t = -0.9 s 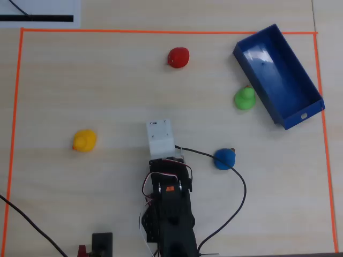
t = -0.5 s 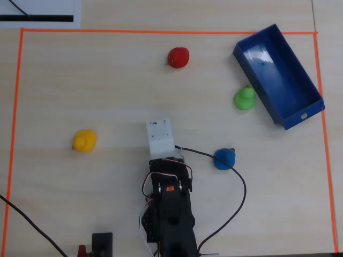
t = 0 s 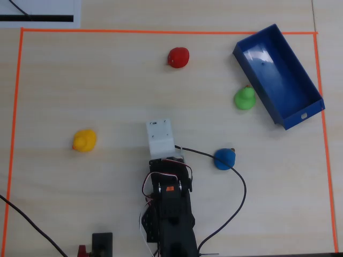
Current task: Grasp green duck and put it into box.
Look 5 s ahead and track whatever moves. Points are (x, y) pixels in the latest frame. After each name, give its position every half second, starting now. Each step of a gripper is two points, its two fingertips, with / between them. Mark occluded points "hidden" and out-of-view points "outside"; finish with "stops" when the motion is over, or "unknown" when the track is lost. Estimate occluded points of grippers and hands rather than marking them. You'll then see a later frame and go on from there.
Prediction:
gripper: (166, 159)/(163, 160) (166, 159)/(163, 160) (166, 159)/(163, 160) (164, 160)/(162, 160) (172, 109)/(168, 109) (257, 55)/(244, 46) (262, 103)/(250, 92) (257, 100)/(243, 89) (253, 102)/(239, 92) (255, 100)/(241, 90) (263, 97)/(261, 95)

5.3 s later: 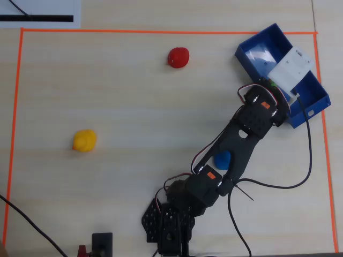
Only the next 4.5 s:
green duck: (268, 87) (274, 78) (277, 73) hidden hidden (274, 71) stops
gripper: (270, 92)/(267, 90) (282, 75)/(279, 73) (286, 69)/(282, 66) (290, 69)/(279, 58) (291, 49)/(278, 34) (198, 106)/(189, 104) (172, 148)/(165, 149) (165, 158)/(159, 160) stops

